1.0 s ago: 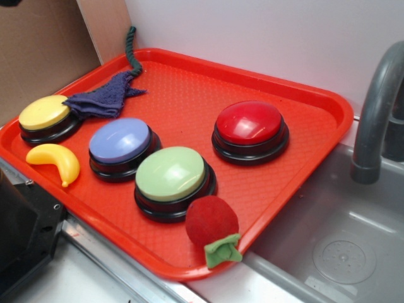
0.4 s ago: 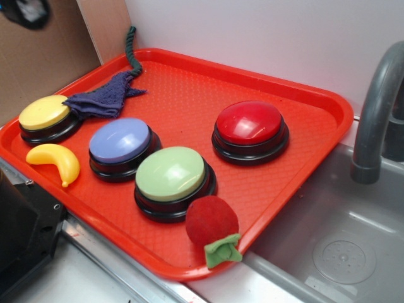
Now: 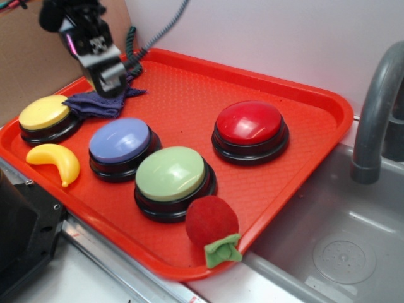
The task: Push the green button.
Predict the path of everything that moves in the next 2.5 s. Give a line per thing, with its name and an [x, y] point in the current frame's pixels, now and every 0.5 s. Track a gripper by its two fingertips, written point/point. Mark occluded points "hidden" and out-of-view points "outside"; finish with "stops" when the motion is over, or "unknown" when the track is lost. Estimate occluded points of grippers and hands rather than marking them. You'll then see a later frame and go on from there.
robot's right gripper: [93, 69]/[113, 98] [143, 132]/[156, 166] [144, 132]/[157, 166] [177, 164]/[186, 203] [176, 164]/[184, 202] [153, 134]/[161, 169]

